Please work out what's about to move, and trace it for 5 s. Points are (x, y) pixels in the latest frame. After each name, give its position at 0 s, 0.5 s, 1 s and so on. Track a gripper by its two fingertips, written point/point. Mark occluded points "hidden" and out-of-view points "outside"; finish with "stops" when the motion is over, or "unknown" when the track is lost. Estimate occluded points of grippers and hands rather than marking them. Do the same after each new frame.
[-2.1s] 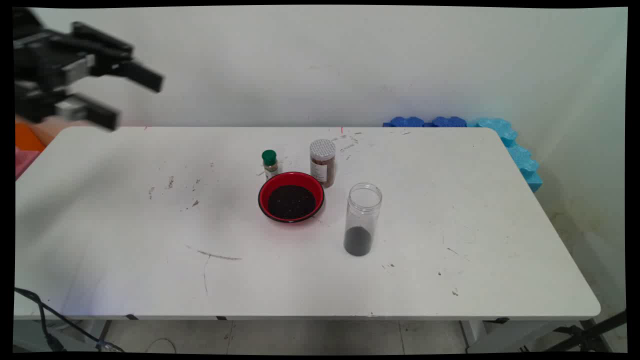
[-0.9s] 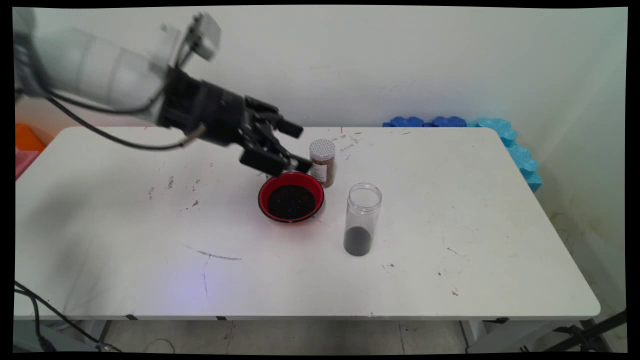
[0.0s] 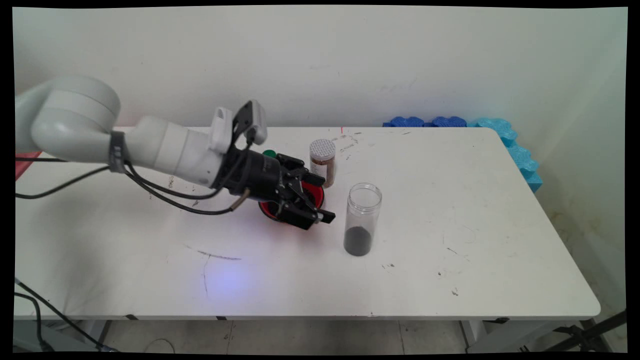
clear plastic jar: (361, 219) (361, 219) (361, 219) (362, 218) (362, 218) (362, 217) (343, 218) (333, 194) (318, 182) (301, 187) (292, 192)
black two-finger gripper: (334, 218)/(325, 182) (348, 225)/(337, 190) (362, 228)/(351, 194) (367, 226)/(357, 195) (371, 223)/(362, 195) (374, 220)/(365, 196) (354, 217)/(347, 193) (342, 187)/(336, 168) (326, 166)/(321, 156) (309, 162)/(305, 160) (300, 165)/(291, 172)

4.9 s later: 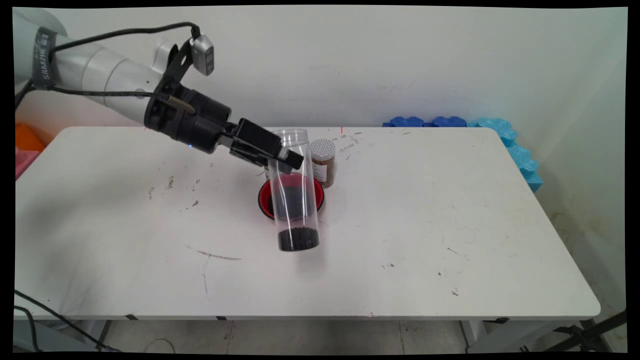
clear plastic jar: (293, 190) (288, 205) (294, 210) (298, 211) (301, 204) (304, 198) (306, 192) (306, 188) (307, 183) (307, 179) (306, 176)
black two-finger gripper: (301, 163)/(292, 169) (297, 175)/(283, 187) (300, 177)/(281, 194) (303, 175)/(282, 198) (304, 171)/(282, 197) (304, 167)/(283, 195) (305, 163)/(283, 194) (304, 160)/(284, 191) (303, 156)/(285, 189) stops

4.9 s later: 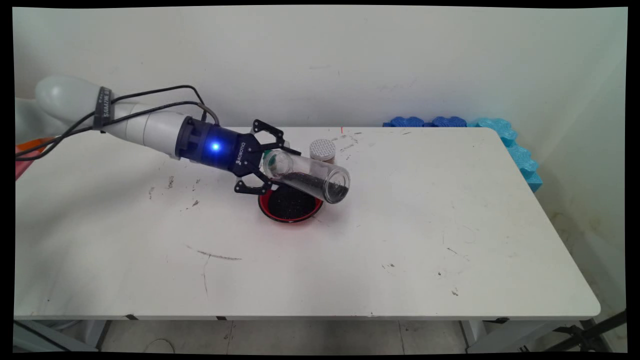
clear plastic jar: (306, 177) (308, 173) (310, 167) (313, 161) (316, 159) (318, 155) (322, 152) (326, 149) (328, 146) (326, 143) (324, 138)
black two-finger gripper: (301, 154)/(285, 188) (300, 152)/(286, 187) (301, 149)/(290, 184) (303, 147)/(295, 181) (304, 145)/(299, 179) (305, 143)/(304, 177) (308, 140)/(308, 174) (311, 138)/(312, 171) (313, 137)/(314, 170) (311, 135)/(312, 167) (310, 132)/(311, 163)

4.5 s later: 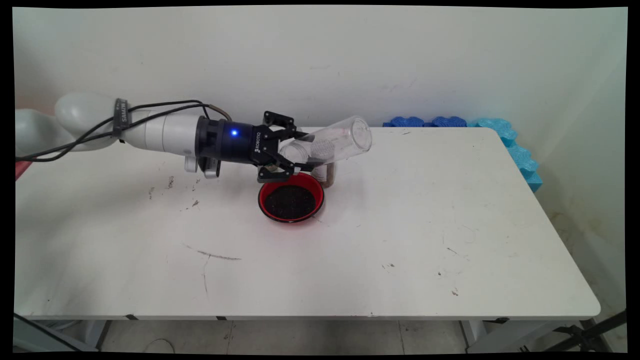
clear plastic jar: (326, 143) (324, 138) (322, 133) (320, 128) (318, 120) (317, 115) (315, 113) (315, 121) (316, 130) (316, 142) (317, 152)
black two-finger gripper: (311, 135)/(312, 167) (310, 132)/(311, 164) (309, 130)/(311, 160) (308, 127)/(310, 157) (307, 120)/(310, 149) (307, 115)/(310, 145) (305, 112)/(308, 143) (306, 114)/(307, 147) (307, 116)/(306, 151) (308, 121)/(305, 157) (310, 124)/(305, 156)

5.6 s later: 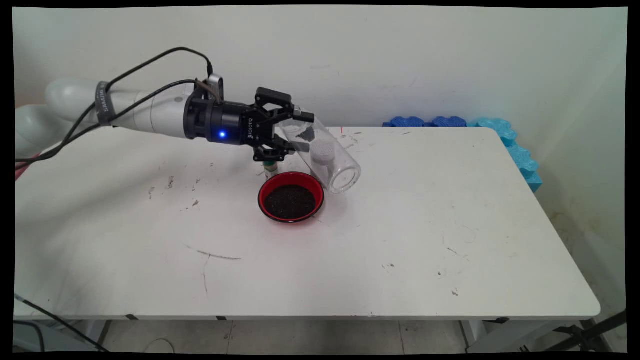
clear plastic jar: (319, 153) (320, 156) (317, 161) (315, 164) (316, 161) (321, 157) (332, 157) (341, 171) (346, 191) (351, 211) (352, 221)
black two-finger gripper: (314, 118)/(308, 148) (316, 124)/(309, 145) (317, 134)/(311, 141) (319, 143)/(316, 139) (320, 151)/(318, 136) (325, 154)/(324, 132) (338, 158)/(338, 131) (348, 173)/(348, 145) (354, 193)/(353, 166) (360, 213)/(358, 187) (361, 223)/(358, 197)

